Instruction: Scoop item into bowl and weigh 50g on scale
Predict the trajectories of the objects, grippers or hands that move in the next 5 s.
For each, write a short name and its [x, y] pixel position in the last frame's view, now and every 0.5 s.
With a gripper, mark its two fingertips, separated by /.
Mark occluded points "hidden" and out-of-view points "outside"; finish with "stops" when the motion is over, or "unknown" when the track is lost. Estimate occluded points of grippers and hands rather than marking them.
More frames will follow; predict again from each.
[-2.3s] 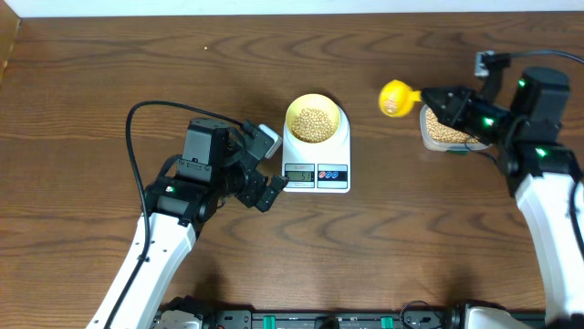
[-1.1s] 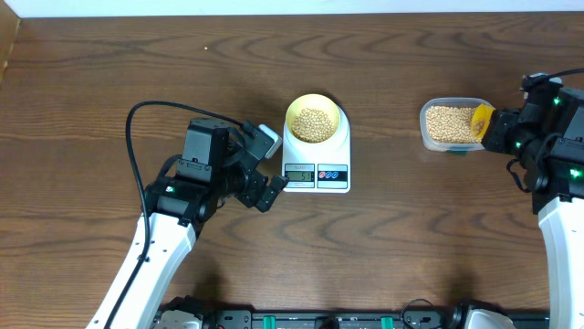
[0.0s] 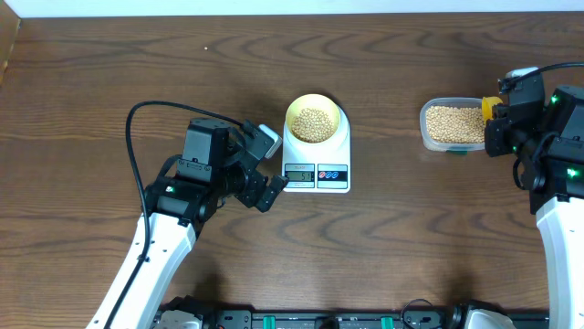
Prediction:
yellow measuring scoop: [497, 112] [437, 80] [349, 73] [321, 91] [317, 103] [321, 114] [320, 113] [319, 114] [315, 119] [318, 117] [318, 115]
robot's right gripper: [495, 110]/[495, 110] [463, 53]/[463, 53] [354, 72]/[354, 72] [320, 93]/[320, 93] [321, 106]/[321, 106] [323, 114]/[323, 114] [322, 114]/[322, 114] [321, 115]/[321, 115] [315, 120]/[315, 120] [320, 117]/[320, 117] [320, 117]/[320, 117]

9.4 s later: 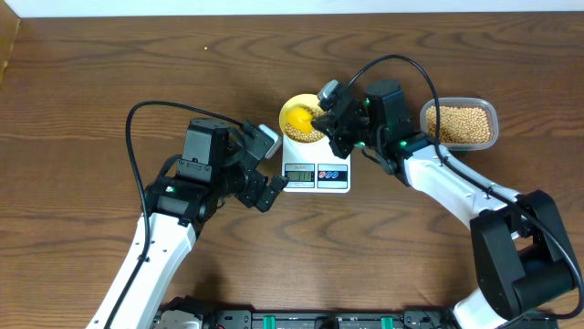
yellow measuring scoop: [308, 121] [314, 113] [318, 107] [318, 105] [312, 115] [308, 120] [315, 118] [315, 111] [316, 102] [328, 95] [379, 94]
robot's right gripper: [313, 122]/[313, 122] [319, 113]/[319, 113] [325, 108]/[325, 108] [323, 110]/[323, 110] [315, 121]/[315, 121] [313, 122]/[313, 122] [323, 117]/[323, 117] [323, 108]/[323, 108] [326, 100]/[326, 100] [332, 89]/[332, 89] [374, 81]/[374, 81]

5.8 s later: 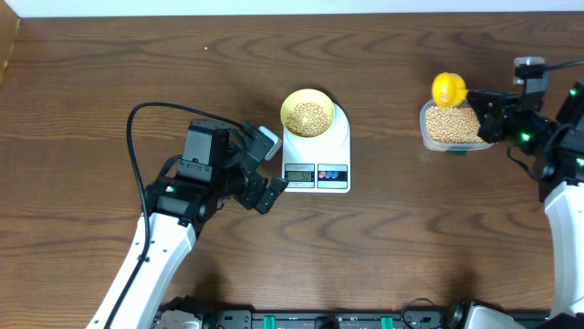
yellow measuring scoop: [460, 92] [477, 110] [485, 113] [477, 117] [476, 124] [474, 130] [473, 136] stops
robot's right gripper: [469, 95]/[469, 95] [485, 112]/[485, 112] [486, 117]/[486, 117] [477, 117]/[477, 117] [485, 118]/[485, 118] [481, 128]/[482, 129] [468, 114]/[498, 147] [493, 127]/[537, 155] [478, 134]/[533, 133] [473, 137]/[527, 134] [473, 137]/[527, 134]

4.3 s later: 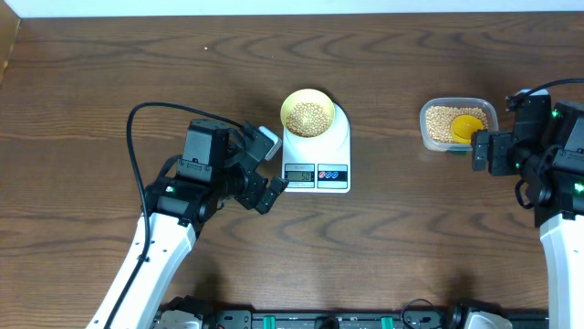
robot's left gripper: [253, 156]/[286, 184] [253, 156]/[286, 184] [253, 156]/[286, 184] [253, 156]/[286, 184] [253, 156]/[286, 184] [253, 156]/[286, 184] [253, 156]/[286, 184] [236, 173]/[272, 198] [205, 160]/[250, 177] [163, 162]/[215, 168] [153, 177]/[201, 173]

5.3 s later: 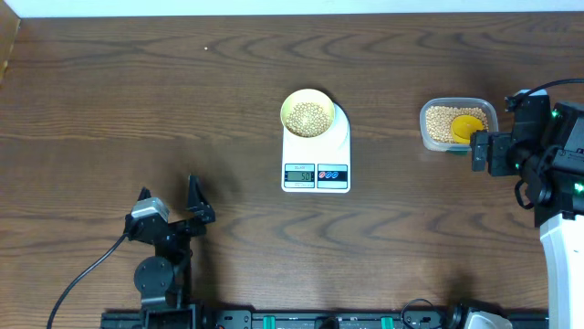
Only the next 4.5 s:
robot's right gripper: [472, 138]/[526, 134] [472, 138]/[526, 134] [472, 138]/[526, 134] [472, 138]/[526, 134] [472, 138]/[526, 134] [475, 136]/[531, 132] [467, 141]/[528, 135] [454, 170]/[508, 169] [450, 183]/[502, 183] [439, 184]/[490, 182]

